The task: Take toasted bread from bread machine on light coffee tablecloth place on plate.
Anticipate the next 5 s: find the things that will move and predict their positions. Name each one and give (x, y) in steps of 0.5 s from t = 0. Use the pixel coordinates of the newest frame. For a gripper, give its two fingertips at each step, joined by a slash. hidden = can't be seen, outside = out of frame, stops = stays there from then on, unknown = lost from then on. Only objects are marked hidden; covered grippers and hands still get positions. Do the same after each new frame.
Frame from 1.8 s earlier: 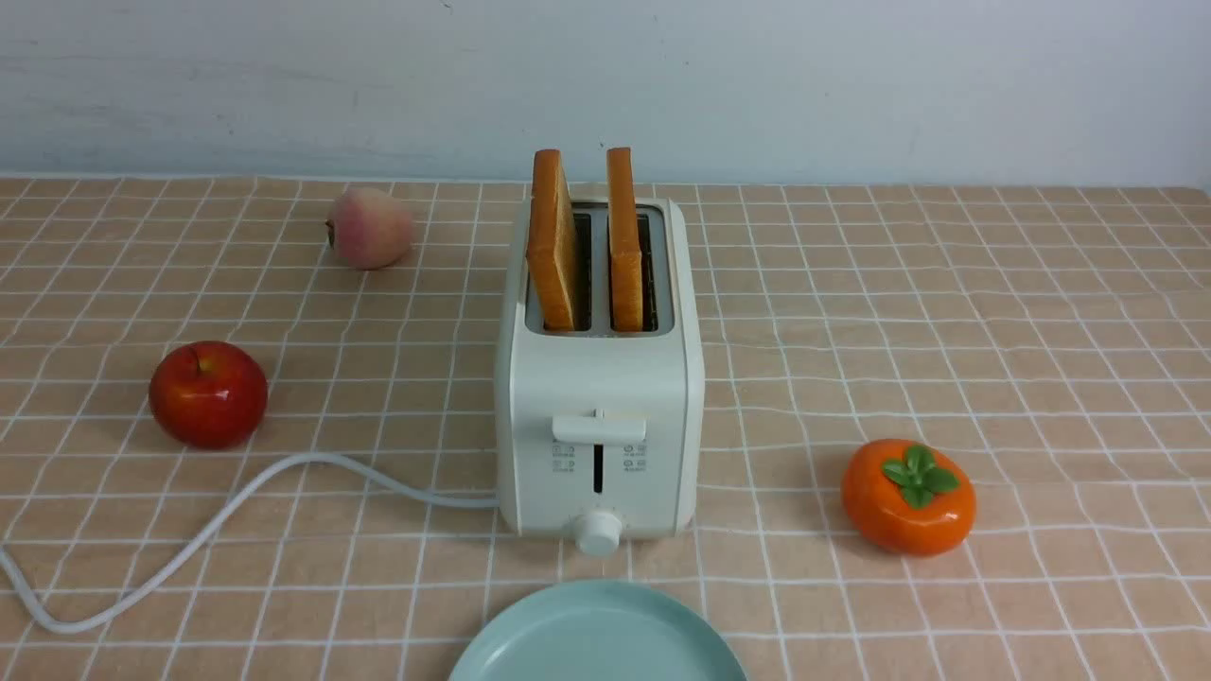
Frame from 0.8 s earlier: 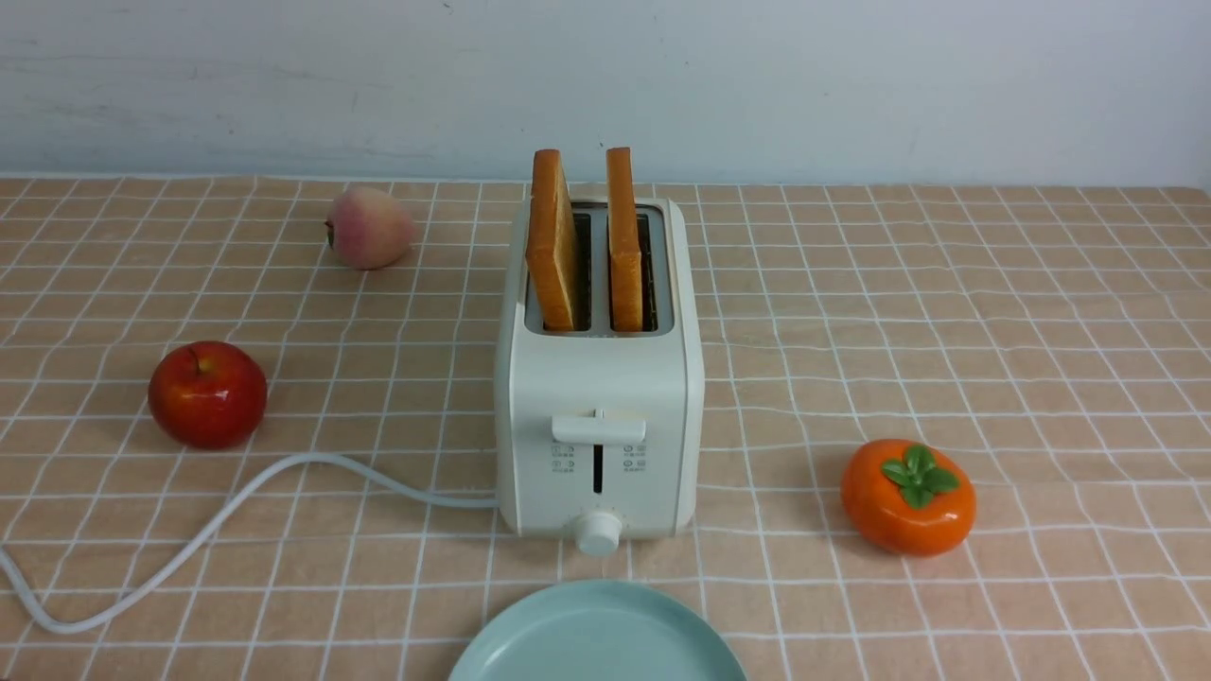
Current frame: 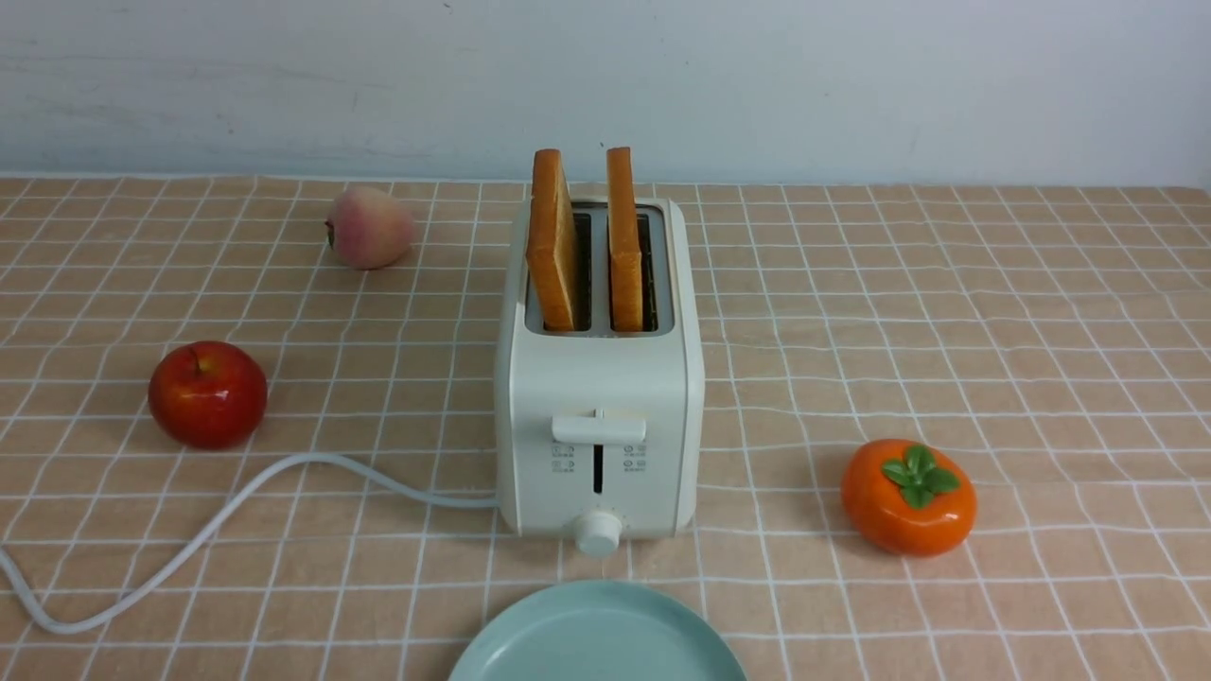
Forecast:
toasted bread slice: (554, 248) (554, 248) (554, 248) (554, 248) (560, 249) (565, 247) (558, 246) (558, 250) (539, 176) (598, 445) (634, 619)
robot's left gripper: outside outside outside (424, 218)/(424, 218) (511, 226)/(557, 219) (558, 234)/(562, 233) (527, 202)/(574, 188) (520, 234)/(591, 216) (523, 164)/(534, 162) (525, 446)/(536, 445) (595, 675)/(606, 675)

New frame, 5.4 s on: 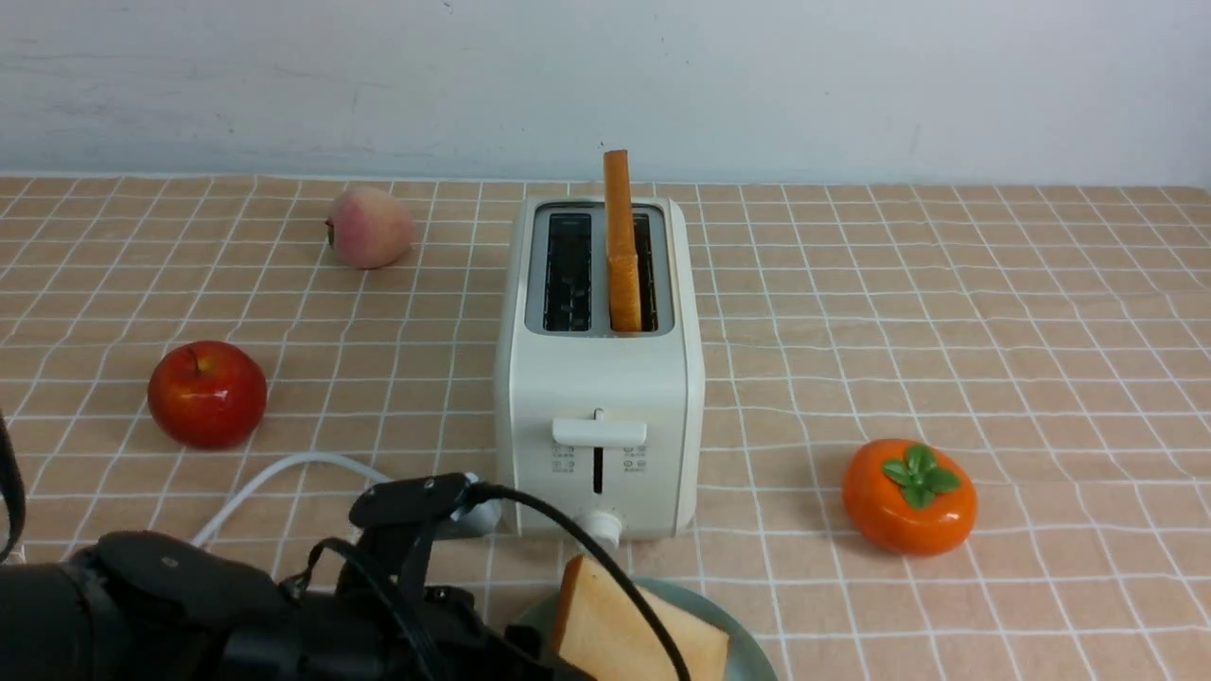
toasted bread slice: (623, 246) (623, 246) (623, 246) (623, 246) (645, 223) (793, 153) (647, 632) (612, 641) (630, 645) (649, 656) (649, 656)
robot's left gripper: outside outside (32, 629)/(32, 629) outside outside outside outside outside outside outside (2, 518)/(2, 518)
robot's right gripper: outside (1175, 349)/(1196, 352) (843, 306)/(865, 304) (586, 234)/(670, 215) (635, 200)/(653, 195) (789, 107)/(813, 102) (654, 643)/(670, 633) (602, 653)/(619, 648) (630, 656)/(699, 610) (986, 262)/(997, 257) outside

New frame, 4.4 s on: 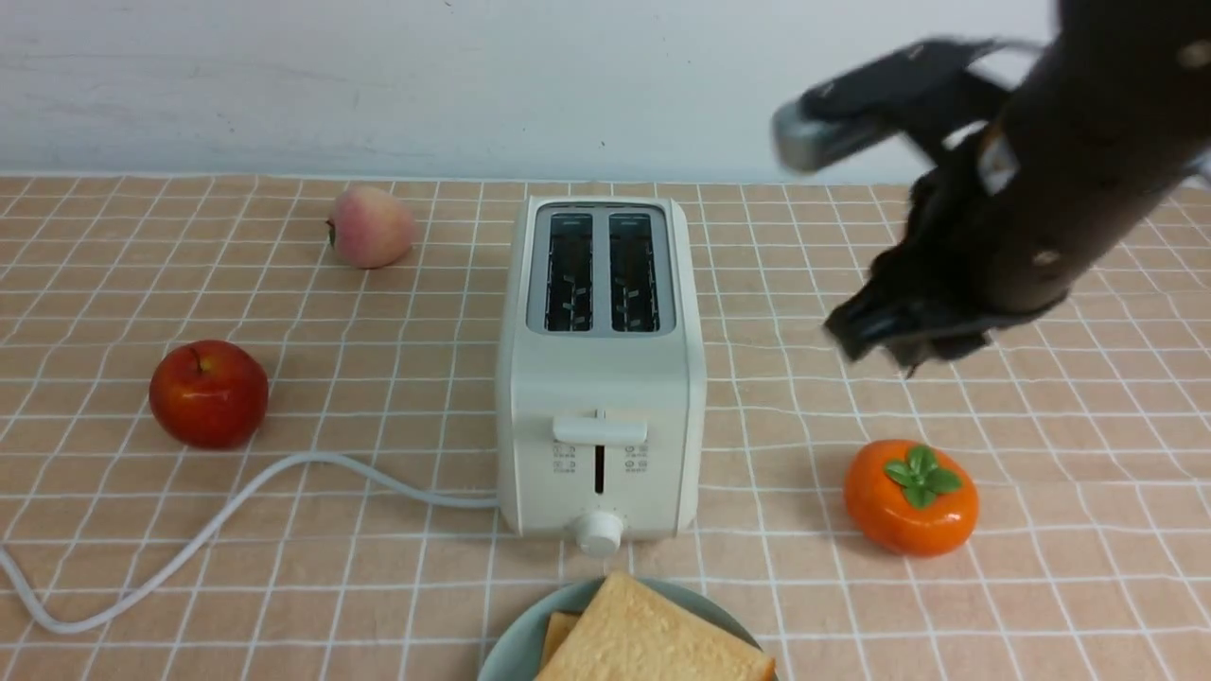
robot's left gripper: outside outside (46, 472)/(47, 472) (45, 471)/(48, 471) (43, 481)/(46, 481) outside outside outside stops
robot's right gripper: (855, 383)/(901, 354) outside outside outside outside outside outside outside outside outside outside

